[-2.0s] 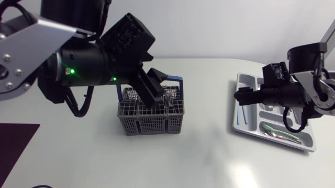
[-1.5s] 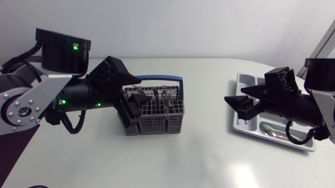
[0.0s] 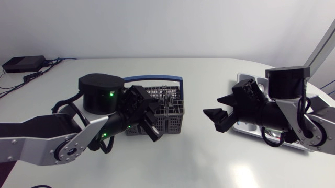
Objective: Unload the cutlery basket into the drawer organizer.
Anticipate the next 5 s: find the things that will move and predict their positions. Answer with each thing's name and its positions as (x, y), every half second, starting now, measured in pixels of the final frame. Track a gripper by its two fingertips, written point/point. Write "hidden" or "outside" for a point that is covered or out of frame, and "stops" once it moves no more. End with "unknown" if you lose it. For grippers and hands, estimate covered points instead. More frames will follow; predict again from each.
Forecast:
silver table knife: (159, 103) (159, 103) (159, 103) (159, 103) (158, 103) (157, 103) (156, 102) (156, 102) (158, 102) (157, 99) (156, 95)
robot's left gripper: (158, 104)/(164, 112) (158, 106)/(164, 112) (155, 105)/(164, 114) (152, 103)/(163, 116) (155, 99)/(167, 112) (156, 99)/(164, 107) (151, 100)/(160, 108) (155, 104)/(162, 112) (159, 103)/(162, 107) (158, 102)/(160, 104) (156, 90)/(158, 93)
robot's right gripper: (202, 112)/(218, 101) (202, 112)/(218, 101) (201, 113)/(217, 102) (201, 114)/(217, 102) (201, 114)/(217, 102) (201, 116)/(217, 104) (201, 117)/(217, 104) (200, 117)/(216, 104) (200, 117)/(216, 104) (196, 122)/(212, 107) (184, 132)/(199, 113)

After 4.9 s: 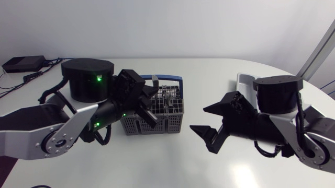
silver table knife: (157, 96) (155, 94) (154, 92) (152, 89) (150, 82) (150, 73) (158, 73) (167, 80) (172, 84) (172, 83) (176, 82)
robot's left gripper: (156, 93)/(159, 95) (154, 89)/(157, 91) (152, 90)/(155, 93) (153, 87)/(157, 90) (152, 82)/(156, 84) (150, 75)/(154, 77) (157, 67)/(161, 70) (167, 78)/(170, 80) (172, 79)/(175, 81) (171, 77)/(174, 79) (169, 76)/(176, 80)
robot's right gripper: (189, 128)/(204, 110) (178, 129)/(193, 111) (174, 128)/(188, 110) (171, 127)/(186, 110) (171, 127)/(186, 109) (169, 125)/(184, 107) (184, 114)/(199, 93) (189, 127)/(199, 102) (178, 127)/(186, 106) (175, 124)/(178, 114) (176, 124)/(176, 123)

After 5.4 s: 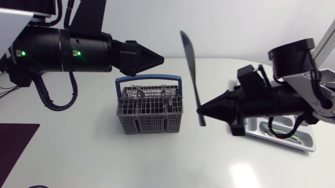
silver table knife: (194, 78) (270, 77) (301, 86) (305, 91) (300, 98) (292, 109) stops
robot's left gripper: (150, 62)/(171, 68) (148, 69)/(172, 82) (150, 72)/(174, 87) (152, 76)/(175, 92) (150, 75)/(174, 92) (148, 73)/(172, 90) (147, 82)/(170, 101) (140, 89)/(161, 108) (144, 98)/(162, 115) (144, 102)/(158, 112) (146, 108)/(150, 110)
robot's right gripper: (197, 111)/(197, 110) (268, 97)/(268, 97) (297, 108)/(298, 109) (301, 109)/(302, 109) (289, 111)/(294, 112) (286, 83)/(299, 85) (242, 90)/(256, 86) (210, 97)/(224, 93) (196, 102)/(210, 99) (191, 94)/(206, 92) (182, 98)/(196, 96)

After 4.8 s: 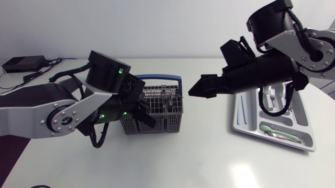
large silver spoon: (167, 105) (167, 105) (167, 105) (168, 105) (169, 105) (170, 104) (171, 102) (172, 101) (173, 98) stops
robot's left gripper: (147, 107)/(152, 111) (147, 111)/(150, 113) (149, 113)/(152, 114) (150, 112)/(152, 114) (150, 112)/(153, 114) (150, 112)/(153, 114) (151, 112)/(153, 114) (151, 112)/(153, 114) (151, 112)/(154, 114) (155, 111)/(157, 113) (158, 117)/(160, 119)
robot's right gripper: (187, 95)/(201, 93) (179, 97)/(194, 95) (177, 97)/(192, 95) (165, 99)/(178, 98) (166, 98)/(174, 98) (167, 93)/(171, 93) (169, 93)/(170, 93) (171, 89)/(171, 89) (174, 86)/(174, 86) (175, 87)/(175, 87) (178, 92)/(178, 91)

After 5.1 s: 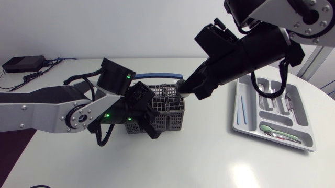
large silver spoon: (176, 98) (177, 100) (180, 101) (186, 97) (188, 94) (191, 91) stops
robot's left gripper: (158, 118)/(160, 120) (159, 121)/(161, 123) (158, 122)/(160, 124) (161, 107)/(164, 111) (177, 103)/(181, 108) (178, 102)/(187, 113) (181, 104)/(191, 116) (181, 100)/(190, 110) (184, 103)/(188, 107) (184, 106)/(187, 109) (184, 109)/(187, 113)
robot's right gripper: (179, 92)/(179, 92) (181, 95)/(181, 94) (184, 99)/(185, 98) (197, 87)/(197, 86) (208, 75)/(208, 75) (203, 71)/(203, 72) (199, 71)/(199, 72) (198, 72)/(198, 72) (198, 71)/(198, 72) (197, 69)/(199, 71) (210, 66)/(213, 69)

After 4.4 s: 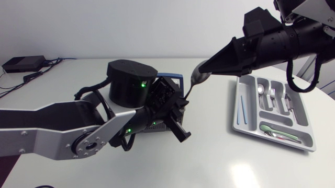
large silver spoon: (189, 91) (191, 91) (193, 90) (191, 80) (189, 69) (187, 58) (186, 58) (185, 58) (185, 58) (190, 60) (221, 68)
robot's left gripper: (184, 104)/(187, 108) (186, 109)/(189, 113) (184, 109)/(187, 112) (181, 99)/(184, 102) (183, 82)/(186, 84) (183, 75)/(186, 77) (181, 75)/(184, 76) (181, 75)/(184, 76) (181, 75)/(184, 76) (181, 75)/(184, 76) (169, 67)/(185, 72)
robot's right gripper: (197, 71)/(198, 72) (209, 62)/(212, 67) (210, 70)/(213, 73) (223, 61)/(229, 64) (200, 59)/(208, 60) (187, 60)/(195, 62) (185, 54)/(193, 57) (183, 52)/(190, 54) (181, 52)/(185, 54) (182, 53)/(183, 54) (189, 54)/(190, 55)

